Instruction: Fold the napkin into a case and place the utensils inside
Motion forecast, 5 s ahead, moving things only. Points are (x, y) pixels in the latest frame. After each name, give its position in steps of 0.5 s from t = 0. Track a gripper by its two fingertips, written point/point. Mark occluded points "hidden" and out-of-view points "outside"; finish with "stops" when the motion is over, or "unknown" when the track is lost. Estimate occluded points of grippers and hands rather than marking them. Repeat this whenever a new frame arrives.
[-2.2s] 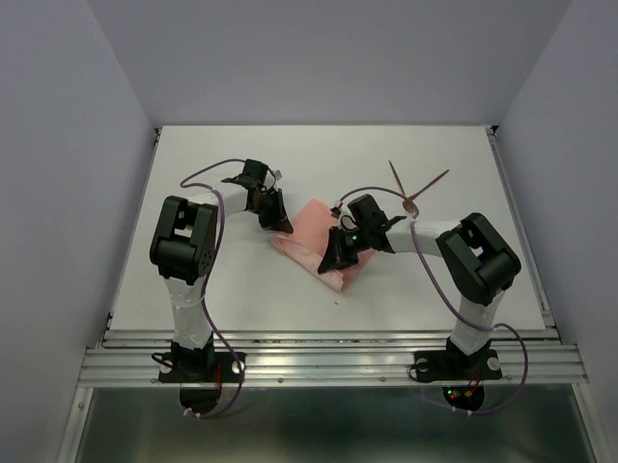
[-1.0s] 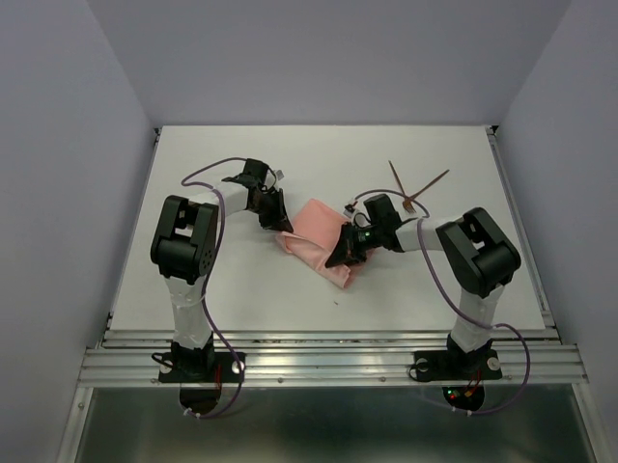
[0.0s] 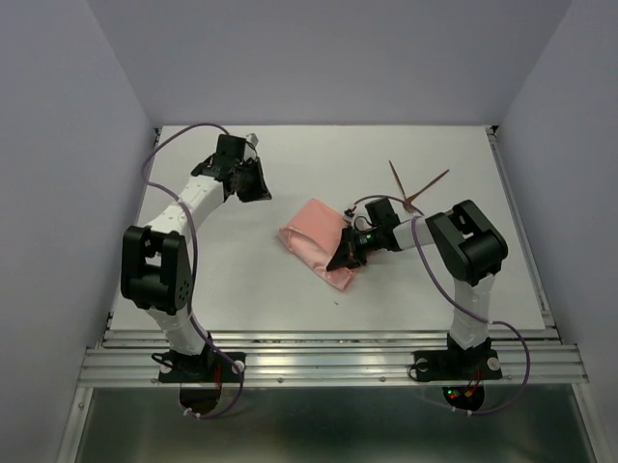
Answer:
pink cloth napkin: (327, 244) (328, 244) (328, 243) (329, 242) (333, 237) (336, 232) (336, 232) (336, 231) (334, 227) stops
robot's left gripper: (271, 198)/(271, 198) (272, 237)/(272, 237) (284, 242)/(284, 242) (289, 239)/(289, 239) (290, 236)/(290, 236) (294, 226)/(294, 226) (296, 224)/(296, 224) (296, 224)/(296, 224) (296, 223)/(296, 223) (295, 221)/(295, 221) (292, 218)/(292, 218)
robot's right gripper: (327, 270)/(327, 270) (327, 269)/(327, 269) (326, 268)/(326, 268) (326, 267)/(326, 267) (327, 257)/(327, 257) (326, 252)/(326, 252) (328, 255)/(328, 255) (329, 251)/(329, 251) (327, 239)/(327, 239) (329, 246)/(331, 246) (342, 237)/(356, 238)

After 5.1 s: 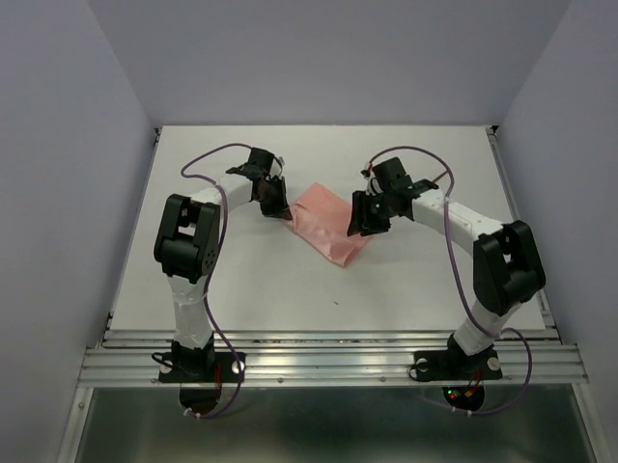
pink cloth napkin: (333, 225) (333, 225) (333, 225) (333, 225) (333, 225) (332, 229) (329, 236) (323, 241) stops
robot's left gripper: (292, 218)/(292, 218) (291, 219)/(291, 219) (291, 219)/(291, 219) (291, 219)/(291, 219) (291, 219)/(291, 219) (292, 213)/(292, 213) (292, 218)/(292, 218) (300, 221)/(300, 221) (291, 206)/(291, 206) (276, 222)/(276, 222) (278, 236)/(278, 236)
robot's right gripper: (347, 234)/(357, 235) (338, 252)/(339, 252) (350, 253)/(350, 253) (348, 251)/(348, 251) (356, 215)/(369, 216) (355, 215)/(366, 215) (350, 243)/(359, 244) (343, 243)/(355, 244) (312, 199)/(326, 199) (303, 209)/(315, 208) (311, 209)/(313, 209)

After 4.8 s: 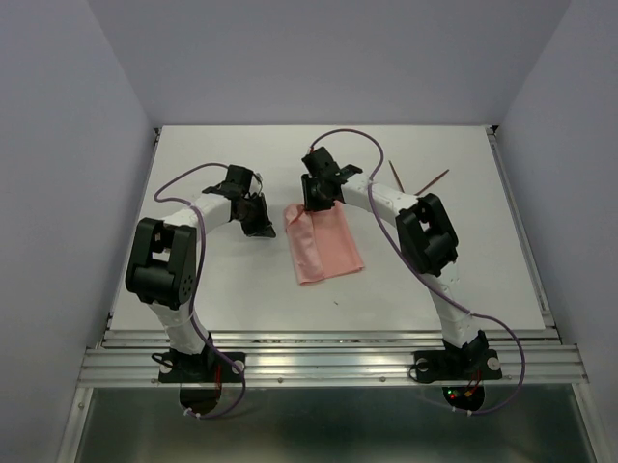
robot's left gripper: (275, 235)/(275, 235) (291, 254)/(291, 254) (298, 260)/(298, 260) (292, 240)/(292, 240) (286, 223)/(286, 223) (295, 227)/(295, 227) (303, 238)/(303, 238) (307, 241)/(307, 241) (307, 243)/(307, 243) (307, 242)/(307, 242) (311, 240)/(311, 240)
robot's right gripper: (308, 209)/(314, 209) (314, 207)/(314, 207) (312, 207)/(312, 207) (312, 209)/(312, 209) (313, 209)/(313, 209) (312, 209)/(312, 209) (311, 209)/(311, 209) (309, 208)/(309, 208) (308, 206)/(308, 206) (308, 201)/(308, 201) (315, 206)/(334, 206)

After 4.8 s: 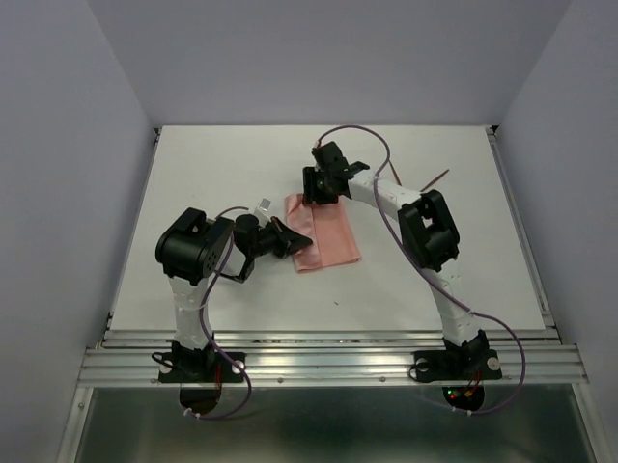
robot's left gripper: (311, 239)/(311, 239) (311, 238)/(311, 238) (312, 239)/(312, 239) (303, 226)/(303, 226) (291, 252)/(291, 252) (283, 259)/(283, 259) (296, 260)/(296, 260) (279, 243)/(279, 243) (281, 238)/(281, 238) (296, 256)/(296, 256) (287, 239)/(287, 239)
robot's right gripper: (305, 202)/(319, 202) (345, 218)/(362, 219) (352, 244)/(358, 245) (353, 248)/(353, 248) stops

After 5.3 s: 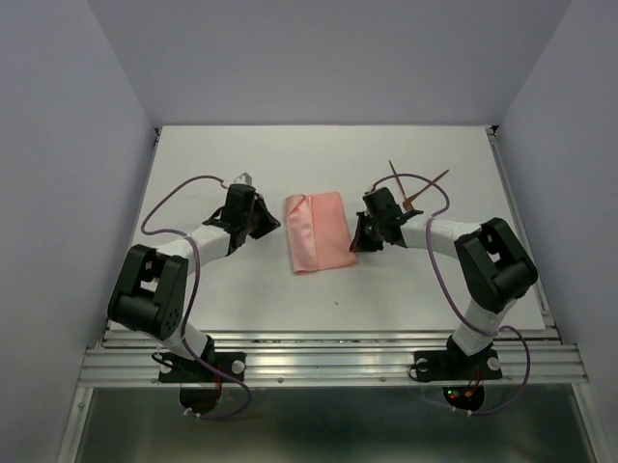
robot's left gripper: (279, 223)/(279, 223) (290, 226)/(290, 226) (294, 233)/(294, 233) (303, 240)/(303, 240) (312, 242)/(312, 242) (319, 244)/(319, 244) (308, 238)/(308, 238) (308, 234)/(308, 234) (306, 242)/(306, 242) (302, 262)/(302, 262) (299, 258)/(299, 258)
robot's right gripper: (349, 250)/(349, 250) (349, 250)/(349, 250) (349, 250)/(349, 250) (349, 251)/(349, 251) (349, 251)/(349, 251) (349, 251)/(349, 251) (349, 251)/(349, 251) (349, 245)/(353, 246) (347, 235)/(350, 235) stops

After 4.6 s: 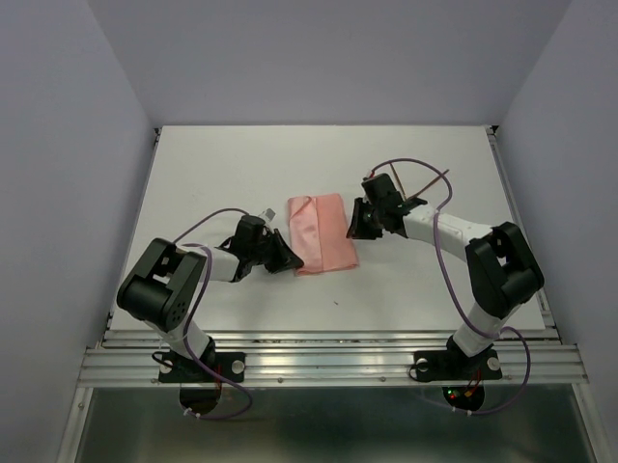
robot's left gripper: (302, 262)/(302, 262) (299, 259)/(299, 259) (303, 268)/(303, 268) (308, 195)/(308, 195) (313, 198)/(313, 198) (308, 193)/(323, 191) (309, 201)/(318, 201) (313, 200)/(313, 200) (311, 199)/(311, 199) stops
robot's right gripper: (346, 236)/(349, 237) (346, 238)/(349, 238) (346, 241)/(349, 242) (337, 222)/(339, 222) (328, 200)/(334, 200) (333, 201)/(342, 202) (339, 198)/(346, 199) (337, 196)/(343, 197) (341, 195)/(341, 195) (339, 197)/(339, 197) (335, 200)/(335, 200)

